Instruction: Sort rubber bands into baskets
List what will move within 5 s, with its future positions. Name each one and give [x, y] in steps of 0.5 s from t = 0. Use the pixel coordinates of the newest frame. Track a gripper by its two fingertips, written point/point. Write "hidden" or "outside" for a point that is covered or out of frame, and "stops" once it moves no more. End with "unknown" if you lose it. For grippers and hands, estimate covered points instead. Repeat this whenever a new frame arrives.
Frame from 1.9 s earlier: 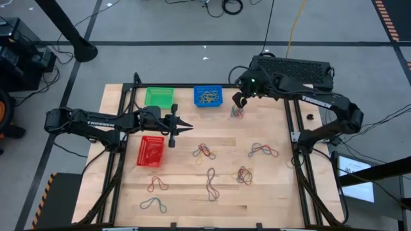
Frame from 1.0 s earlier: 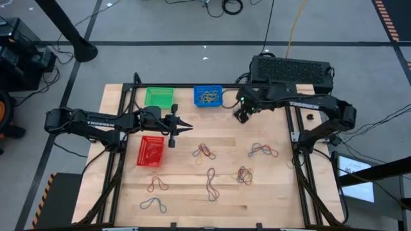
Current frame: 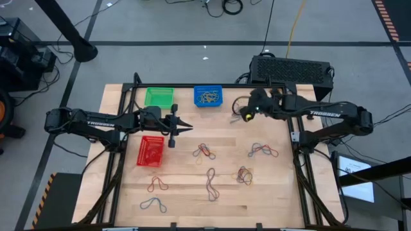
yellow rubber band: [234, 117] [231, 113] [229, 109] [219, 104] [211, 99] stops
blue-grey rubber band: [238, 117] [241, 115] [243, 113] stops
robot's left gripper: [193, 127]/[193, 129] [193, 127]/[193, 129] [191, 124]/[191, 126] [186, 112]/[186, 113] [186, 112]/[187, 114] [187, 113]/[187, 115] [191, 123]/[191, 125] [192, 129]/[192, 131] [193, 131]/[192, 134] [192, 130]/[192, 132] [191, 124]/[190, 126]
robot's right gripper: [251, 102]/[251, 102] [244, 117]/[244, 117] [225, 95]/[225, 95] [209, 86]/[209, 86] [210, 89]/[211, 88] [211, 94]/[213, 92] [225, 134]/[227, 131] [228, 169]/[229, 166] [225, 181]/[225, 177] stops

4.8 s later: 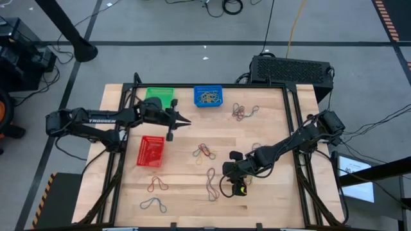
red rubber band: [245, 175] [245, 175] [245, 175] [245, 175] [245, 175] hidden hidden hidden hidden [230, 163] [233, 165]
blue-grey rubber band: [244, 176] [244, 176] [244, 176] [244, 176] hidden hidden hidden hidden hidden [231, 164] [233, 166]
robot's right gripper: [227, 181]/[227, 177] [227, 181]/[227, 177] [226, 181]/[226, 177] [227, 182]/[226, 178] [226, 181]/[226, 178] [232, 180]/[232, 177] [234, 176]/[234, 172] [234, 176]/[234, 176] [228, 162]/[229, 162] [237, 159]/[237, 159] [242, 160]/[242, 160]

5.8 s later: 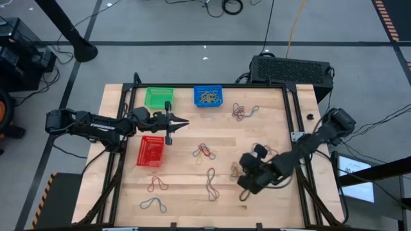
yellow rubber band: [235, 172] hidden [239, 153] [224, 176] [223, 172] [225, 162] [226, 157] [226, 162] stops
red rubber band: [236, 169] hidden [240, 157] [223, 176] [225, 173] stops
blue-grey rubber band: [237, 171] hidden [240, 158] [224, 176] [227, 174] stops
robot's left gripper: [189, 122]/[189, 124] [189, 122]/[189, 124] [189, 122]/[189, 124] [189, 122]/[189, 124] [189, 122]/[189, 124] [189, 122]/[190, 124] [189, 122]/[190, 124] [190, 122]/[190, 124] [190, 123]/[190, 125] [198, 142]/[197, 145] [222, 153]/[220, 162]
robot's right gripper: [240, 163]/[240, 163] [238, 150]/[238, 150] [240, 140]/[240, 140] [239, 152]/[239, 152] [226, 171]/[226, 171] [226, 150]/[226, 150] [230, 145]/[230, 145] [229, 154]/[229, 154] stops

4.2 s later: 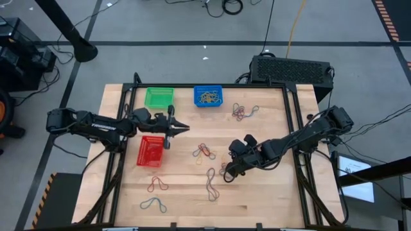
robot's left gripper: [190, 128]/[190, 130] [209, 150]/[207, 156] [225, 152]/[224, 162] [225, 155]/[223, 164] [223, 159]/[219, 168] [225, 152]/[222, 162] [223, 155]/[221, 162] [222, 158]/[222, 158] [221, 157]/[221, 157] [220, 153]/[220, 153] [221, 153]/[221, 153]
robot's right gripper: [229, 153]/[229, 153] [229, 152]/[229, 152] [228, 152]/[228, 152] [227, 157]/[227, 157] [227, 157]/[227, 157] [225, 158]/[225, 158] [225, 158]/[225, 158] [225, 158]/[225, 158] [224, 161]/[225, 156] [225, 176]/[227, 170] [227, 178]/[228, 172]

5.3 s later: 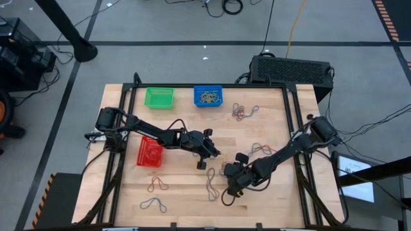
yellow rubber band: [222, 158] [222, 158] [222, 158] [221, 158] [220, 158] [219, 158] [214, 137] [209, 98] stops
red rubber band: [225, 171] [225, 171] [225, 171] [229, 165] [234, 158] [262, 192] stops
blue-grey rubber band: [225, 173] [225, 173] [225, 173] [230, 166] [234, 159] [265, 192] [268, 193] [268, 194] [268, 194] hidden hidden
robot's left gripper: [221, 153]/[221, 153] [221, 153]/[221, 153] [220, 154]/[220, 154] [220, 154]/[220, 154] [219, 154]/[219, 154] [220, 154]/[220, 154] [218, 136]/[218, 136] [208, 88]/[208, 88] [206, 88]/[206, 88] [202, 92]/[203, 96] [202, 90]/[203, 96]
robot's right gripper: [227, 178]/[229, 172] [229, 174]/[231, 168] [229, 174]/[231, 170] [231, 166]/[231, 166] [240, 166]/[240, 166] [262, 193]/[262, 193] [280, 195]/[280, 194] [276, 194]/[279, 190] [271, 194]/[275, 189] [253, 182]/[256, 177] [243, 165]/[246, 159]

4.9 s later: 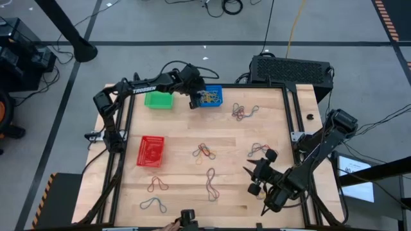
robot's left gripper: [201, 90]/[202, 96] [199, 88]/[199, 94] [201, 126]/[199, 131] [217, 142]/[217, 148] [213, 146]/[212, 152] [212, 149]/[211, 153] [217, 151]/[217, 152] [217, 150]/[217, 153] [217, 150]/[216, 155] [217, 152]/[216, 155] [217, 154]/[217, 154]

